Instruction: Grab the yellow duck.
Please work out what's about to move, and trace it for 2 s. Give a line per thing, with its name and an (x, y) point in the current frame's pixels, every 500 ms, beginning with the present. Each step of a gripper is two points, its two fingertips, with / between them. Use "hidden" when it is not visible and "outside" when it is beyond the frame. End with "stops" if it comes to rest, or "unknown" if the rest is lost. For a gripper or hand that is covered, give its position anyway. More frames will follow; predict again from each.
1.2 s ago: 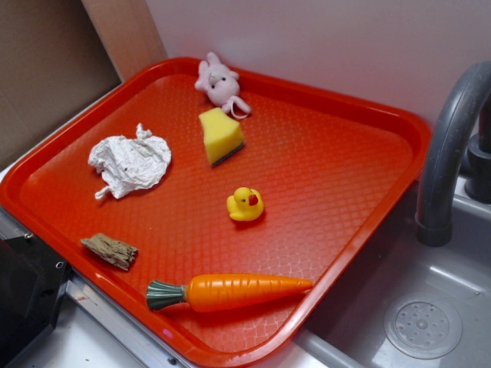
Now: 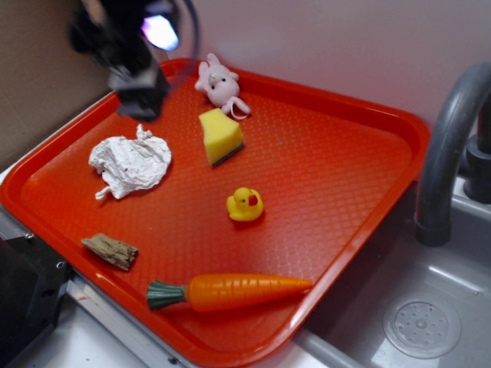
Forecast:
yellow rubber duck: (245, 205) (246, 204) (247, 204) (233, 171) (209, 117)
black robot gripper: (144, 117)/(166, 64) (179, 166)/(211, 114) (214, 215)/(256, 164) (218, 201)/(252, 156) (200, 146)/(216, 110)

